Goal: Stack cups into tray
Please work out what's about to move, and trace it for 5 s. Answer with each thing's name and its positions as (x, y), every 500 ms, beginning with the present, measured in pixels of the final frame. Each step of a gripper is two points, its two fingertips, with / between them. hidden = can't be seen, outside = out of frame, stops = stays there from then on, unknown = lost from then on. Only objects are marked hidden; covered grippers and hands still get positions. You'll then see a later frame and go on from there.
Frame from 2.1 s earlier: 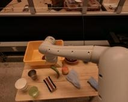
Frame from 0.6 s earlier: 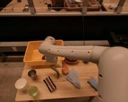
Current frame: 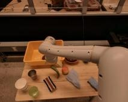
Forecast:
metal cup: (33, 75) (33, 75) (33, 75) (33, 75) (33, 75) (33, 75) (34, 75) (36, 74) (38, 74) (38, 72) (37, 74)
robot's right gripper: (60, 67)/(46, 64) (59, 67)/(45, 64) (56, 67)/(43, 63) (53, 70)/(39, 68) (50, 72)/(36, 71) (47, 72)/(33, 72) (46, 73)/(33, 74) (43, 74)/(38, 74) (42, 73)/(40, 73) (43, 71)/(41, 71) (42, 74)/(40, 74)

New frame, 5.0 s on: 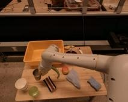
metal cup: (37, 74) (34, 77) (31, 84) (31, 88) (31, 88) (32, 89) (34, 89) (35, 90) stops
robot's right gripper: (42, 74)/(40, 74) (40, 77)/(38, 77) (37, 83)/(35, 83) (36, 87)/(34, 87) (36, 87)/(35, 87) (41, 86)/(31, 89) (44, 85)/(27, 90) (44, 85)/(26, 90) (45, 85)/(28, 90) (42, 87)/(35, 88) (43, 87)/(36, 89)

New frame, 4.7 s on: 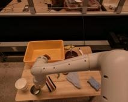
metal cup: (35, 90) (36, 90) (36, 90) (36, 90) (36, 90) (36, 90) (36, 89) (37, 89) (36, 85) (31, 77) (24, 70)
green plastic cup: (36, 91) (36, 91) (36, 91) (36, 91) (36, 91) (36, 91) (36, 90) (37, 90) (36, 86) (32, 78) (24, 71)
robot's right gripper: (43, 87)/(35, 88) (43, 87)/(36, 89) (43, 88)/(35, 89) (45, 87)/(32, 90) (45, 87)/(32, 90) (46, 88)/(34, 91) (46, 89)/(36, 91) (42, 90)/(41, 90) (42, 88)/(41, 88) (37, 77)/(36, 77) (29, 72)/(28, 72)

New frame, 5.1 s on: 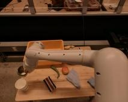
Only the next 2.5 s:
metal cup: (22, 71) (21, 72) (21, 75) (21, 78) (21, 80) (21, 82)
green plastic cup: (23, 71) (21, 73) (21, 76) (21, 79) (21, 81) (21, 83)
robot's right gripper: (28, 72)/(27, 72) (26, 73)/(25, 73) (26, 76)/(25, 76) (27, 79)/(22, 80) (31, 79)/(16, 81) (32, 78)/(15, 82)

